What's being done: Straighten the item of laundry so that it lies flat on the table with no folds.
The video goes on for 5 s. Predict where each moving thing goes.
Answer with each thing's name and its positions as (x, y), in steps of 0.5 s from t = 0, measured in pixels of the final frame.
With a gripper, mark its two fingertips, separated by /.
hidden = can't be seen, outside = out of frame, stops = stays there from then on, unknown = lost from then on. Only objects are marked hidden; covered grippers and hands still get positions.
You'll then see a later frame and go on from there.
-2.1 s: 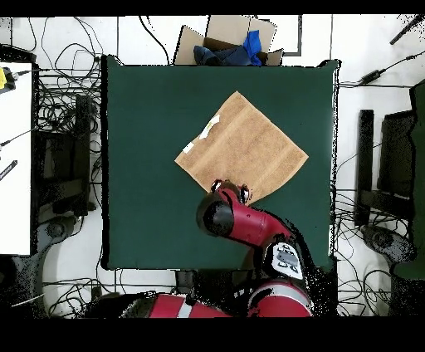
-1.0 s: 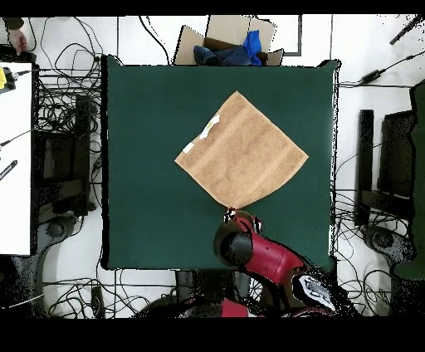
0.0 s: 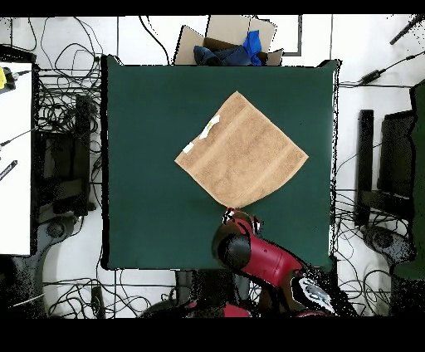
gripper: (238, 209)/(249, 214) (234, 203)/(246, 207) (237, 194)/(249, 198) (239, 180)/(251, 184) (243, 174)/(248, 176) (246, 177)/(246, 177) (251, 174)/(251, 174) (253, 182)/(253, 182) (245, 197)/(245, 197) (239, 203)/(239, 203) (239, 204)/(239, 204)

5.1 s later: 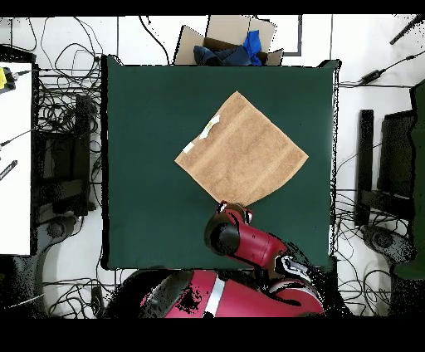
tan towel: (240, 155) (240, 155) (240, 155) (240, 153) (241, 149) (241, 147) (242, 145) (241, 144) (240, 143) (238, 149) (238, 151)
gripper: (239, 205)/(239, 205) (238, 208)/(238, 208) (238, 207)/(238, 207) (236, 202)/(246, 206) (239, 197)/(250, 201) (241, 195)/(249, 198) (247, 193)/(247, 193) (249, 190)/(249, 190) (245, 191)/(245, 191) (241, 200)/(241, 200) (238, 202)/(238, 202)

